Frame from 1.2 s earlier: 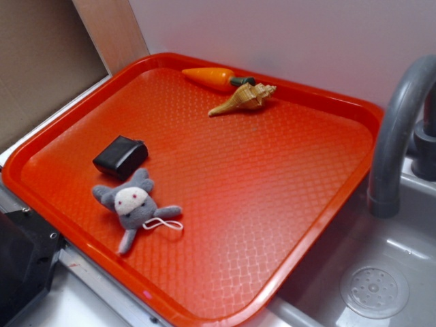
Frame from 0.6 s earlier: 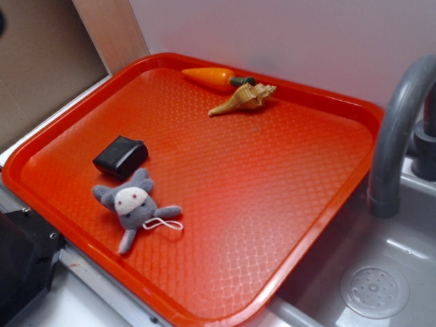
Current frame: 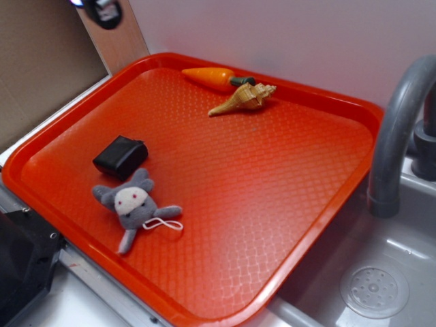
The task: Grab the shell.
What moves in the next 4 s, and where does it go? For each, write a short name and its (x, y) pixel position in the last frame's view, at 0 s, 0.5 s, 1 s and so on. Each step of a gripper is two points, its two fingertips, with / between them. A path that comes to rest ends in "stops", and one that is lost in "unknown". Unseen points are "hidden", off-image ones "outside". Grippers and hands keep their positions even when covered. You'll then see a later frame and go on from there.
tan spiral shell: (245, 99) (245, 99) (245, 99) (245, 99) (246, 99) (245, 100) (234, 104) (178, 80) (132, 63)
orange toy carrot: (217, 78) (217, 78) (217, 78) (217, 74) (219, 68) (222, 64) (222, 65) (204, 85) (211, 80)
robot's right gripper: (92, 2)/(115, 19) (168, 17)/(181, 40) (212, 58)/(225, 80) (232, 100)/(248, 124) (246, 98)/(265, 123) (255, 98)/(272, 118) (238, 103)/(252, 124) (185, 76)/(200, 90) (110, 47)/(121, 60)

